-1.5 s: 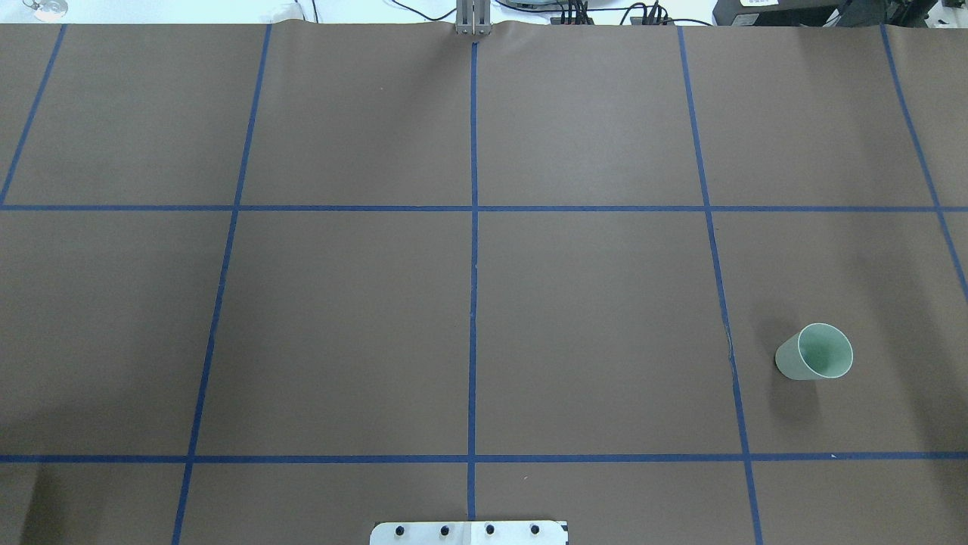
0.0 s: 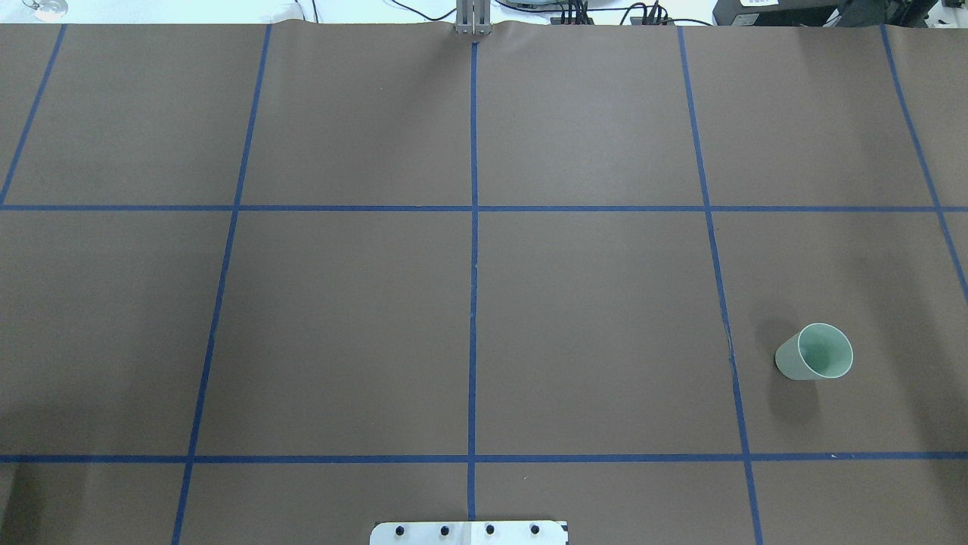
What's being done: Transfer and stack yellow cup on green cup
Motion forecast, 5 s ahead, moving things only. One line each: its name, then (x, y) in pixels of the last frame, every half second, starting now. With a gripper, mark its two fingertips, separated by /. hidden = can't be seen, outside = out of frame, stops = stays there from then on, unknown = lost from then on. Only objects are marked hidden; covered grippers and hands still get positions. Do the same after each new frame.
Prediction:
yellow cup: hidden hidden hidden hidden hidden (71, 64) (202, 114) (325, 203) (399, 277) (424, 309) (452, 318)
left gripper: outside outside outside outside outside (85, 48)/(79, 56) (226, 105)/(219, 106) (349, 203)/(343, 188) (421, 285)/(412, 261) (442, 320)/(434, 291) (472, 330)/(463, 300)
right gripper: outside outside outside outside outside outside (711, 168)/(773, 184) (569, 204)/(628, 211) (491, 234)/(551, 238) (460, 255)/(517, 258) (452, 273)/(505, 276)

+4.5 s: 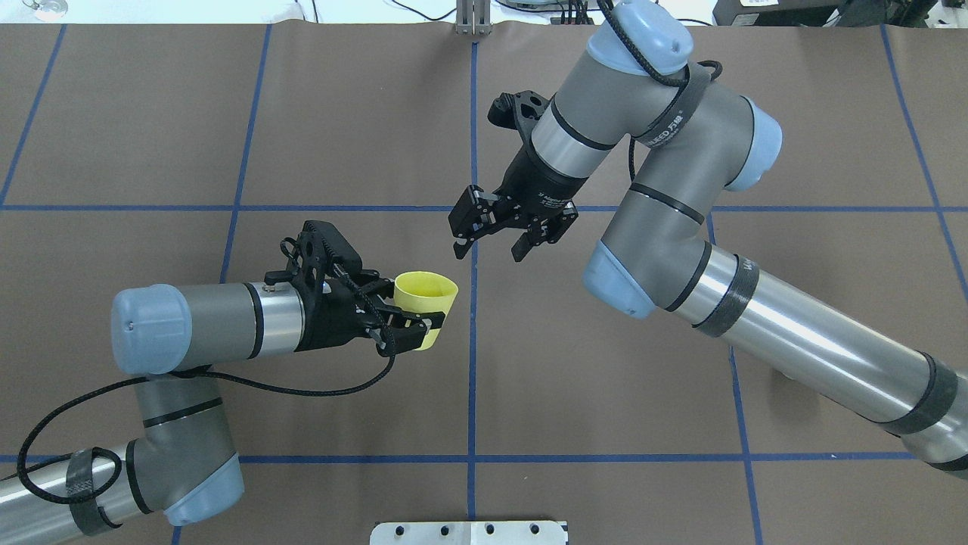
yellow cup: (423, 309) (452, 318) (458, 320) (462, 321) (465, 321) (467, 320) (469, 320) (475, 320) (509, 282) (588, 213) (711, 206)
left gripper: (442, 319)/(434, 291) (471, 330)/(462, 300) (478, 332)/(469, 302) (481, 333)/(472, 302) (483, 333)/(472, 302) (485, 332)/(466, 299) (487, 332)/(461, 297) (489, 333)/(455, 294) (478, 325)/(439, 284) (410, 285)/(369, 253) (246, 207)/(208, 181)
right gripper: (460, 254)/(517, 257) (452, 273)/(505, 276) (459, 286)/(508, 289) (468, 297)/(513, 300) (476, 305)/(515, 309) (483, 307)/(511, 313) (491, 309)/(508, 318) (499, 310)/(509, 321) (532, 273)/(541, 282) (611, 208)/(619, 214) (735, 200)/(743, 205)

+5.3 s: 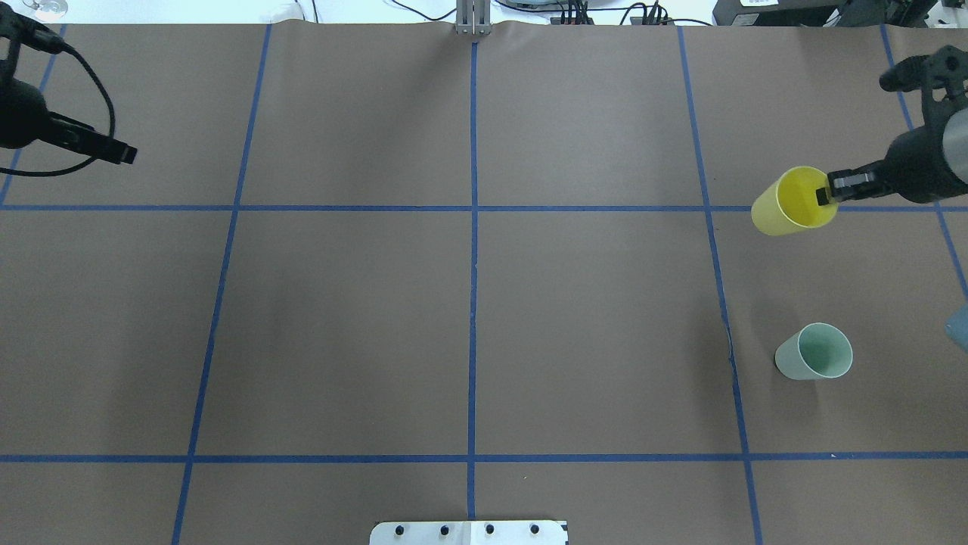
yellow cup: (794, 201) (833, 272) (837, 315) (842, 331) (842, 338) (839, 341) (832, 345) (825, 350) stops
left gripper: (135, 154)/(100, 132) (33, 133)/(5, 119) (21, 135)/(0, 121) (21, 136)/(0, 122) (21, 136)/(0, 123) (21, 136)/(0, 123) (20, 136)/(0, 123) (20, 136)/(0, 123) outside outside outside
right gripper: (818, 195)/(827, 198) (855, 266)/(865, 269) (861, 308)/(871, 311) (864, 323)/(875, 326) (864, 329)/(874, 332) (862, 330)/(876, 333) (857, 331)/(881, 333) (853, 332)/(885, 333) (893, 299)/(920, 296) outside outside

